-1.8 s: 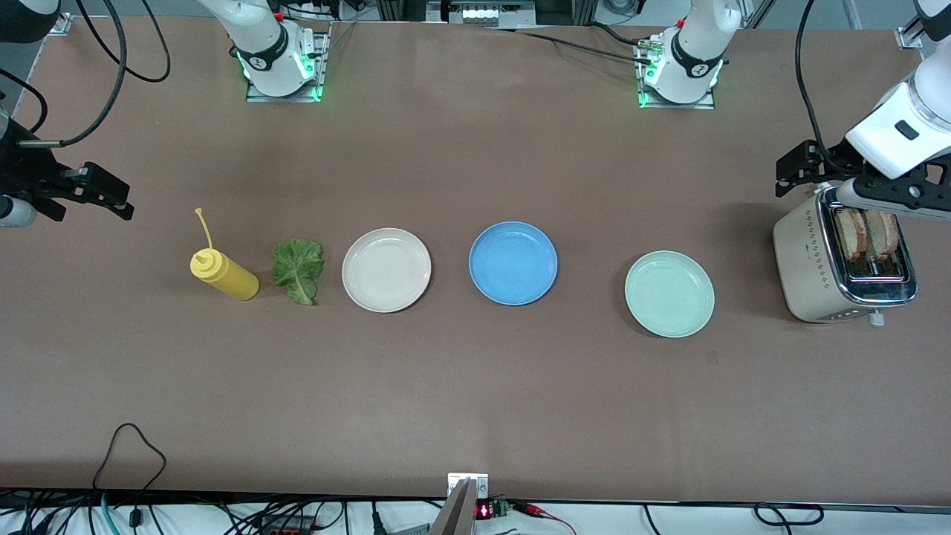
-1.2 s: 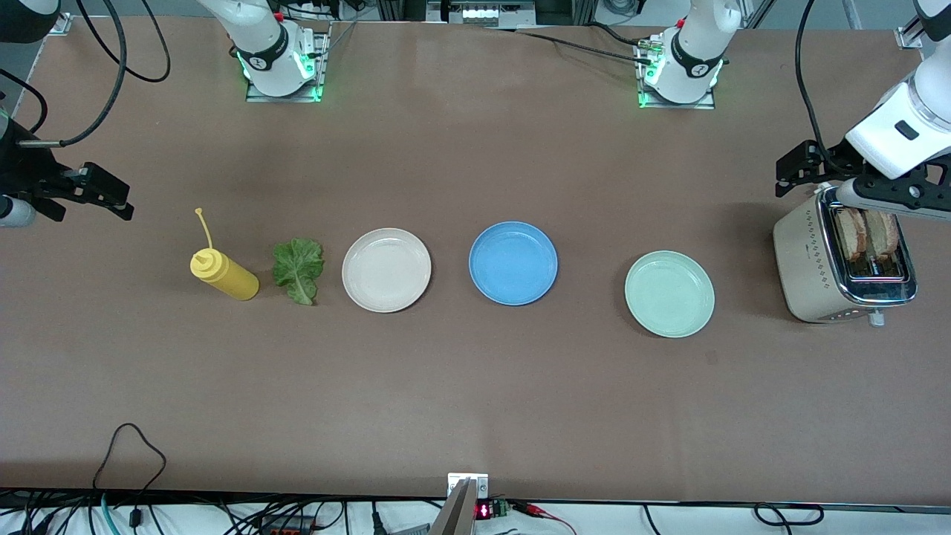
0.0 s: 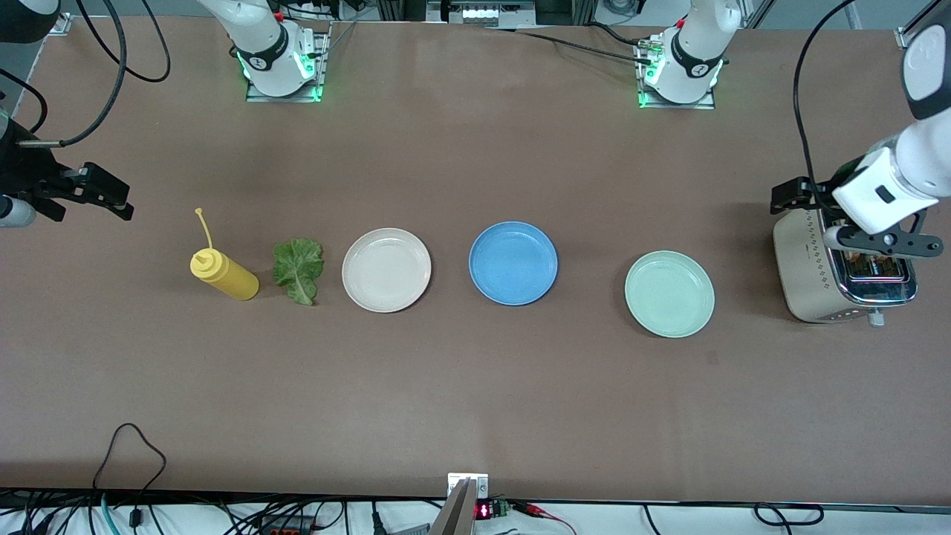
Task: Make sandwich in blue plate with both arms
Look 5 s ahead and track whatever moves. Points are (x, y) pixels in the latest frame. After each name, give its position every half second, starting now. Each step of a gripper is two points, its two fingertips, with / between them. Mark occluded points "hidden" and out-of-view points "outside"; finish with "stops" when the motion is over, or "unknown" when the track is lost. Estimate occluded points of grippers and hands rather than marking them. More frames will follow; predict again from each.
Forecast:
bread slice: (851, 233) (851, 233) hidden hidden hidden (852, 232) (856, 223) (860, 214) (779, 213) (656, 214) (569, 225)
robot's left gripper: (772, 208)/(828, 216) (813, 205)/(866, 205) (816, 229)/(871, 230) (822, 229)/(871, 230) (829, 231)/(870, 232) (846, 226)/(855, 226) (859, 218)/(864, 218) (877, 190)/(884, 190) (800, 187)/(806, 188) (669, 189)/(673, 190) (577, 209)/(580, 210)
robot's right gripper: (64, 215)/(127, 215) (64, 215)/(127, 215) (64, 216)/(127, 215) (62, 216)/(125, 215) (62, 216)/(125, 215) (62, 216)/(125, 215) (62, 216)/(125, 215) (57, 215)/(121, 215) (57, 215)/(120, 215) (57, 215)/(121, 214) (123, 237)/(181, 232)

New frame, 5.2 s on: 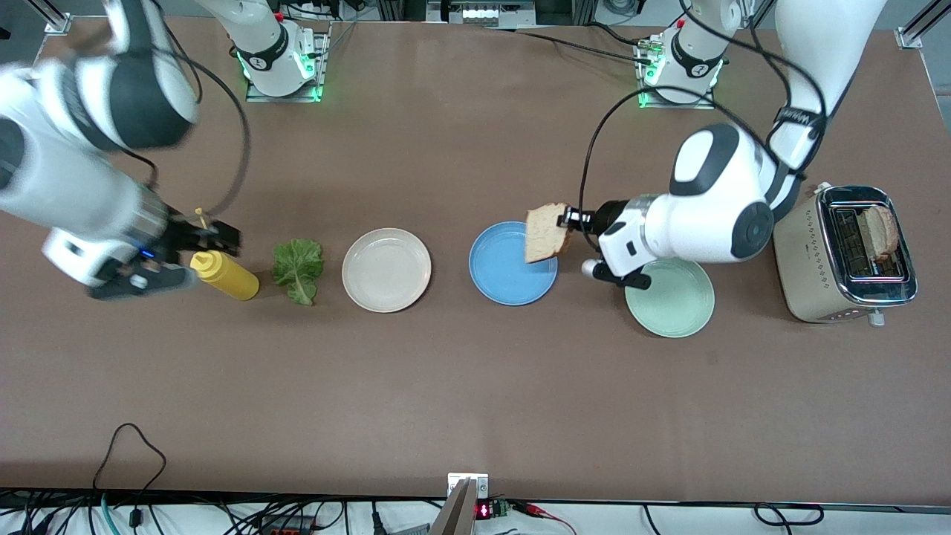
bread slice: (545, 232) (516, 264) stops
green lettuce leaf: (299, 269) (299, 269) (299, 269) (300, 270) (301, 270) (295, 275) (322, 267) hidden (481, 268) (510, 271) (513, 276)
robot's left gripper: (558, 221)/(561, 222) (528, 254)/(531, 255) (520, 247)/(522, 248) (519, 246)/(521, 248) (516, 247)/(523, 252) (546, 238)/(564, 256) (610, 226)/(631, 251) (672, 226)/(706, 246) (720, 230)/(769, 242) (798, 216)/(860, 224) (795, 227)/(858, 234)
robot's right gripper: (180, 261)/(234, 253) (247, 288)/(291, 278) (270, 292)/(309, 282) (283, 292)/(309, 285) (297, 288)/(299, 288) (291, 299)/(293, 298) (330, 285)/(332, 284) (421, 264)/(422, 263) (498, 267)/(498, 266) (510, 271)/(514, 263) (453, 294)/(480, 260)

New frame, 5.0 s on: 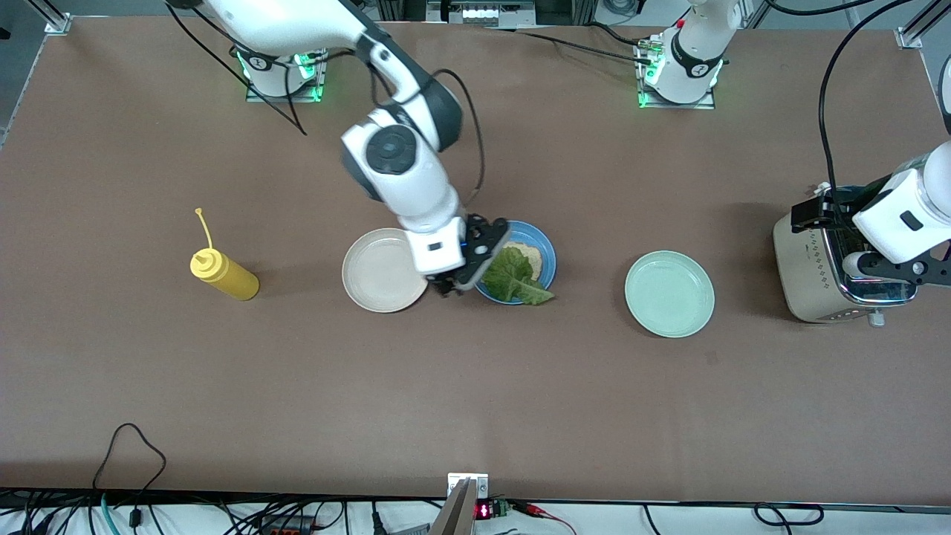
yellow mustard squeeze bottle: (224, 273) (224, 273) (224, 273) (224, 273) (224, 273) (226, 274) (235, 277) (239, 278) (242, 281) (241, 298) (295, 303)
robot's left gripper: (795, 227)/(858, 234) (794, 227)/(856, 234) (780, 223)/(843, 227) (779, 221)/(842, 222) stops
robot's right gripper: (460, 293)/(485, 261) (306, 303)/(345, 260) (186, 298)/(211, 245) (136, 298)/(147, 250) (165, 297)/(174, 255) (202, 305)/(211, 266) (228, 307)/(235, 268) (252, 301)/(254, 263) (263, 294)/(264, 269) (264, 313)/(265, 291) (302, 321)/(302, 298)

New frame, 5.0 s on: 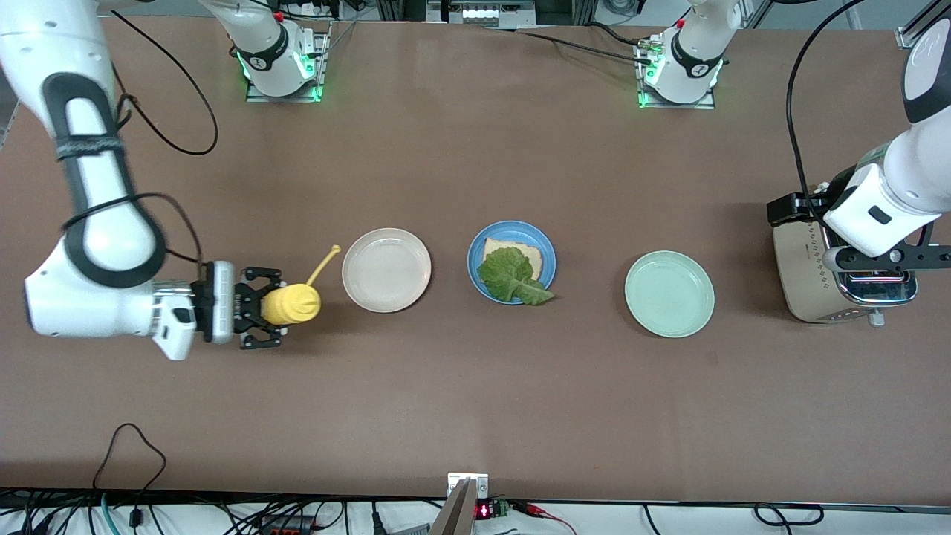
yellow mustard squeeze bottle: (291, 303) (351, 296) (403, 285) (428, 275) (434, 276) (408, 286) (352, 295) (298, 304) (261, 305) (254, 300) (254, 299)
robot's left gripper: (774, 220)/(836, 218) (772, 219)/(834, 218) (773, 219)/(835, 217) (773, 218)/(835, 217) (772, 218)/(835, 217) (772, 218)/(835, 216) (774, 216)/(836, 214) (793, 205)/(854, 198) (859, 237)/(915, 230) (863, 243)/(916, 238) (863, 233)/(899, 230)
robot's right gripper: (299, 321)/(299, 298) (354, 316)/(357, 293) (394, 301)/(398, 280) (420, 292)/(423, 274) (423, 292)/(424, 275) (396, 306)/(400, 287) (345, 313)/(350, 289) (299, 323)/(302, 299) (279, 319)/(279, 296) (278, 314)/(278, 292) (277, 310)/(278, 291)

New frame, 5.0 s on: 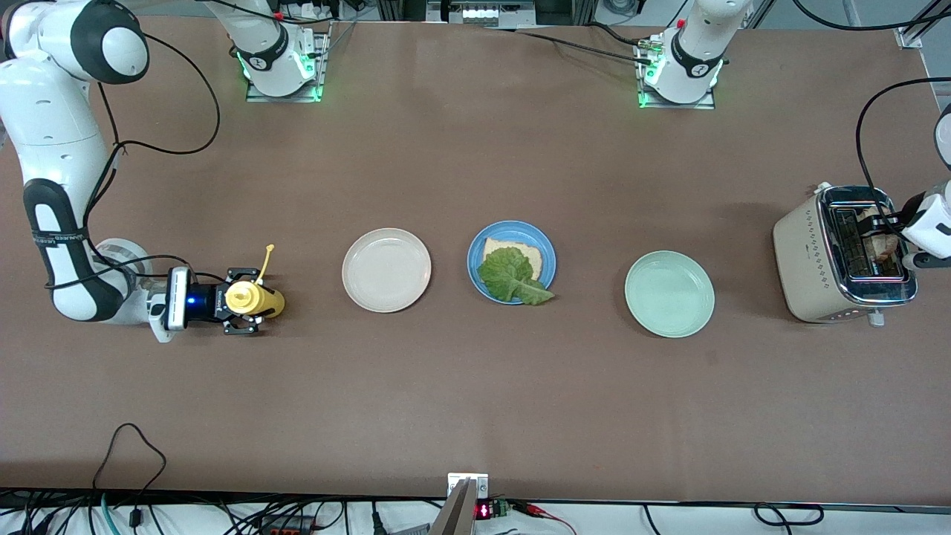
bread slice: (880, 232) (881, 238) (841, 241) (799, 244) (757, 246) (678, 255) (595, 264) (521, 273) (513, 269) stops
robot's left gripper: (864, 233)/(900, 231) (880, 232)/(887, 232) (912, 225)/(920, 224) (895, 230)/(903, 231) (780, 229)/(787, 231) (662, 232)/(668, 234) (560, 242)/(565, 243) (537, 269)/(540, 270) (528, 266)/(530, 267) (532, 261)/(540, 265) (548, 254)/(564, 264)
robot's right gripper: (277, 310)/(278, 291) (269, 314)/(271, 286) (239, 313)/(241, 274) (176, 302)/(177, 259) (106, 288)/(119, 241) (86, 271)/(123, 232) (95, 242)/(147, 218) (95, 221)/(153, 212) (83, 196)/(142, 192) (84, 192)/(143, 189) (75, 189)/(137, 186)

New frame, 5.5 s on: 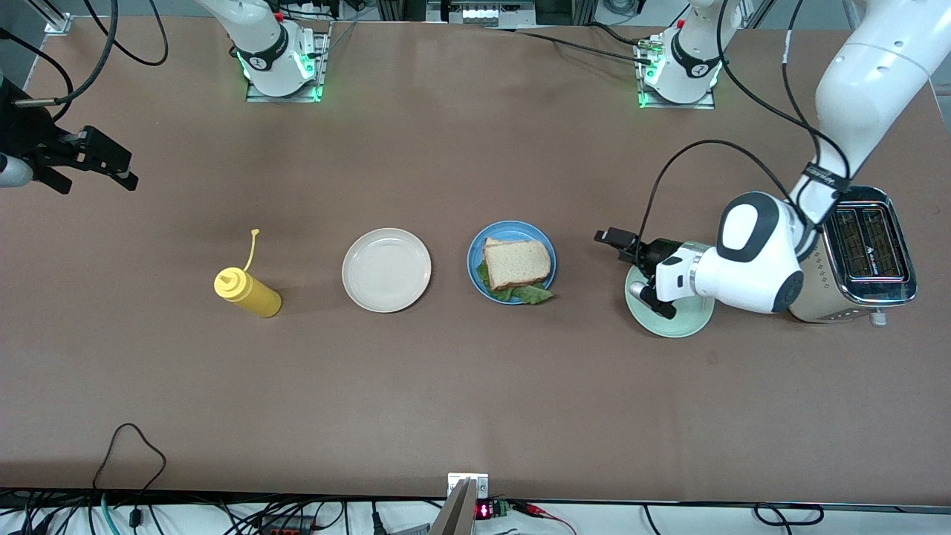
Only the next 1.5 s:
robot's left gripper: (598, 235)/(620, 254) (637, 224)/(670, 242) (676, 204)/(726, 220) (739, 219)/(797, 222)

